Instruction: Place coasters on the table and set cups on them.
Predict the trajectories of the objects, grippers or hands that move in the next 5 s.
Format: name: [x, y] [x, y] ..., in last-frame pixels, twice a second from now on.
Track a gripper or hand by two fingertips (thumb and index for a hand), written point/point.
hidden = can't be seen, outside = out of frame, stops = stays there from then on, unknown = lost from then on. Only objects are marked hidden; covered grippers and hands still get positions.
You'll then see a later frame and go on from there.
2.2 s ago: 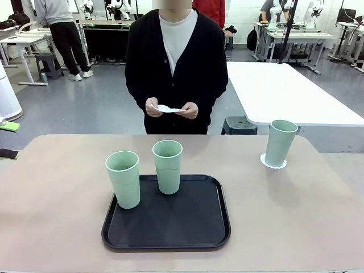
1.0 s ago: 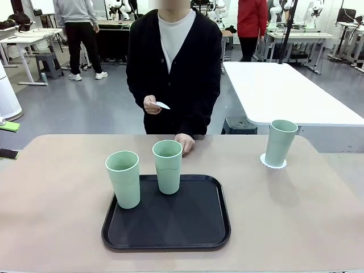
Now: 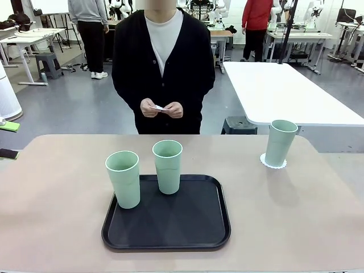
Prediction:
white scalloped coaster: [159, 108] [159, 109] [164, 108] [169, 108] [171, 108] [171, 107] [172, 107] [173, 106] stops
hand on the left: [155, 106]/[159, 110] [154, 108]/[158, 112] [160, 107]/[165, 111] [165, 107]/[169, 111] [167, 107]/[170, 111] [167, 107]/[171, 110] [168, 106]/[171, 110] [169, 106]/[171, 110] stops
hand on the right: [165, 108]/[162, 111] [163, 109]/[161, 112] [169, 107]/[168, 111] [173, 107]/[172, 111] [174, 107]/[174, 111] [175, 106]/[174, 110] [176, 105]/[175, 110] [175, 104]/[175, 109] [173, 104]/[176, 109] [176, 104]/[176, 108] [178, 103]/[177, 108]
robot's right gripper: outside outside outside [316, 120]/[317, 106] [250, 126]/[248, 129] [234, 131]/[234, 143] [232, 138]/[233, 153] [232, 136]/[233, 152] [209, 145]/[212, 164] [203, 141]/[202, 157] [199, 144]/[198, 161]

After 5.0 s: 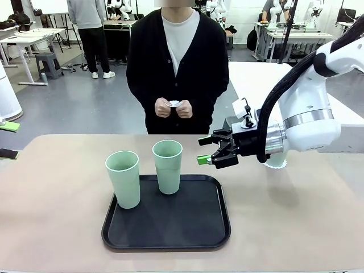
robot's right gripper: [199, 144]/[198, 161] [199, 144]/[198, 160] [201, 153]/[197, 169] [191, 166]/[188, 181] [186, 161]/[182, 177] [182, 163]/[178, 179] [181, 164]/[177, 180] [177, 167]/[174, 184] [173, 168]/[169, 184] [167, 171]/[164, 187] [162, 173]/[159, 186]

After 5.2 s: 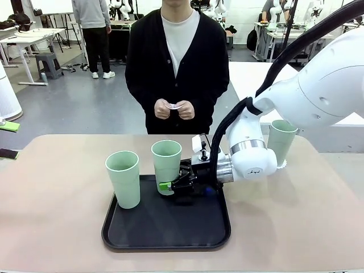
light green cup: [167, 167] [162, 148] [153, 126] [149, 120] [148, 119] [165, 110] [167, 105] [166, 105] [169, 109] [170, 114] [169, 122]
robot's right gripper: [160, 176]/[158, 184] [160, 160]/[156, 173] [146, 129]/[140, 142] [146, 130]/[140, 143] [146, 129]/[140, 142] [164, 119]/[161, 130] [159, 113]/[158, 121] [161, 113]/[160, 121] [161, 113]/[159, 121] [167, 122]/[166, 132] [165, 131]/[164, 140]

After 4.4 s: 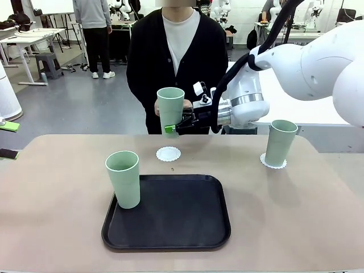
light green cup: [171, 112] [169, 121] [167, 126] [167, 131] [166, 134] [166, 135] stops
robot's right gripper: [166, 120]/[165, 129] [165, 130]/[165, 139] [163, 134]/[163, 143] [162, 139]/[162, 148] [162, 140]/[162, 148] [162, 143]/[162, 151] [162, 143]/[162, 151] [163, 143]/[163, 153] [163, 145]/[164, 154] [164, 148]/[165, 156] [168, 148]/[169, 156]

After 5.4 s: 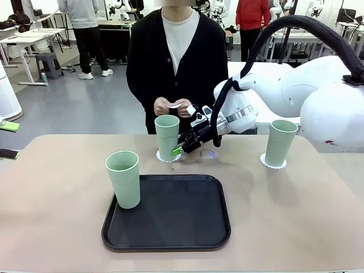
hand on the left: [172, 105]/[169, 109] [172, 105]/[169, 109] [172, 106]/[169, 110] [171, 107]/[169, 111] [172, 107]/[170, 111] [172, 107]/[170, 111] [172, 107]/[170, 111] [171, 107]/[169, 111] [171, 107]/[169, 111] [164, 109]/[167, 113] [162, 110]/[166, 114]
hand on the right: [173, 104]/[177, 109] [173, 104]/[177, 109] [173, 105]/[177, 109] [173, 106]/[177, 110] [174, 106]/[178, 110] [174, 106]/[178, 111] [174, 106]/[178, 111] [175, 106]/[177, 110] [175, 105]/[177, 110] [174, 107]/[175, 111] [173, 109]/[171, 114]
robot's right gripper: [172, 145]/[173, 153] [184, 142]/[183, 150] [211, 129]/[202, 135] [232, 121]/[211, 124] [232, 123]/[211, 126] [232, 123]/[210, 126] [232, 128]/[209, 126] [282, 150]/[271, 135] [336, 155]/[339, 136] [347, 163]/[363, 145] [350, 163]/[363, 141]

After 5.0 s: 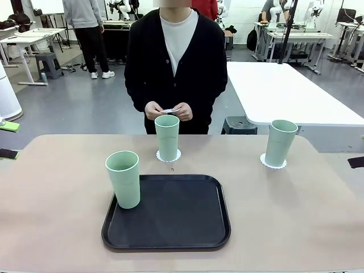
white scalloped coaster: [169, 110] [99, 130] [65, 159] stops
hand on the left: [162, 110]/[166, 114] [93, 125]/[85, 125] [63, 154]/[55, 150] outside outside outside outside outside outside outside outside
hand on the right: [173, 109]/[171, 114] [168, 106]/[165, 113] [169, 106]/[166, 114] [162, 108]/[159, 116] [157, 110]/[154, 117] [153, 111]/[151, 118] outside outside outside outside outside
robot's left gripper: [18, 130]/[18, 155] [18, 130]/[18, 155] [18, 130]/[18, 155] [18, 130]/[18, 155] [18, 130]/[18, 155] [24, 129]/[20, 146] [51, 129]/[50, 126] [65, 147]/[72, 132] [69, 156]/[73, 138] [73, 155]/[81, 136] [74, 159]/[82, 136]
robot's right gripper: [350, 163]/[363, 141] [345, 157]/[356, 132] stops

